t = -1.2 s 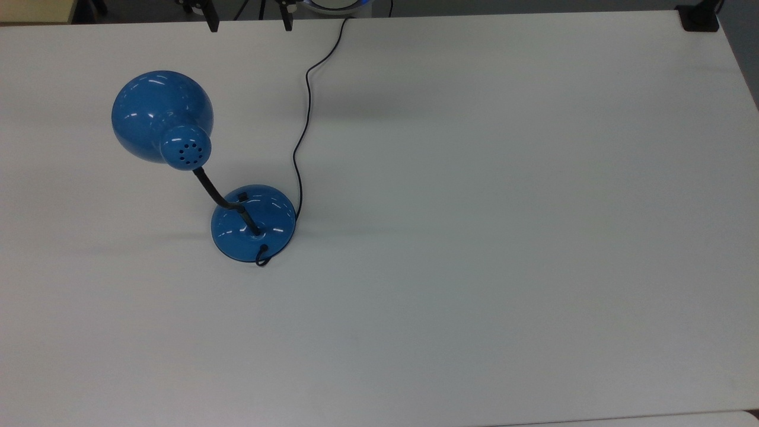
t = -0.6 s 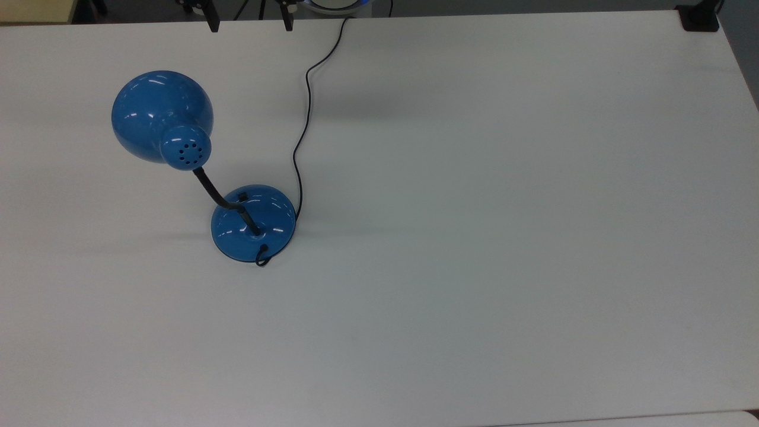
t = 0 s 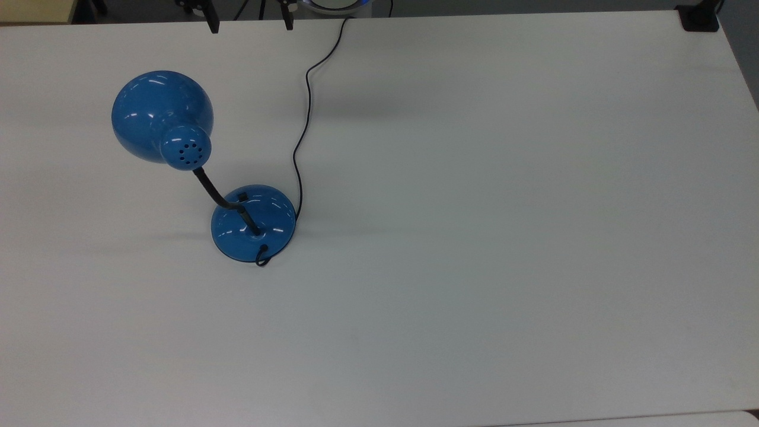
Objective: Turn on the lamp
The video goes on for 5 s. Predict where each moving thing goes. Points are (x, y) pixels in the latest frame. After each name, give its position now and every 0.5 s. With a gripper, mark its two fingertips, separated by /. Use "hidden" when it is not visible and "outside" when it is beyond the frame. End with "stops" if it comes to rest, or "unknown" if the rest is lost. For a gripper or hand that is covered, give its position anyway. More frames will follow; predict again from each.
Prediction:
gripper: (219, 28)/(286, 23) (207, 28)/(268, 11) (222, 85)/(238, 81) (215, 137)/(216, 137) (219, 176)/(220, 176) (231, 185)/(231, 185) (239, 195)/(240, 195) (240, 200)/(241, 200) stops

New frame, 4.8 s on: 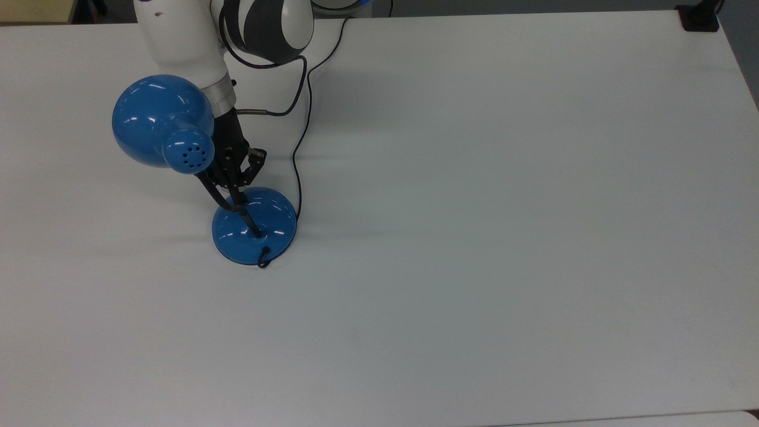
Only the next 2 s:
gripper: (240, 202)/(241, 202) (242, 203)/(242, 203) (249, 165)/(249, 165) (210, 63)/(235, 56) (181, 15)/(244, 14)

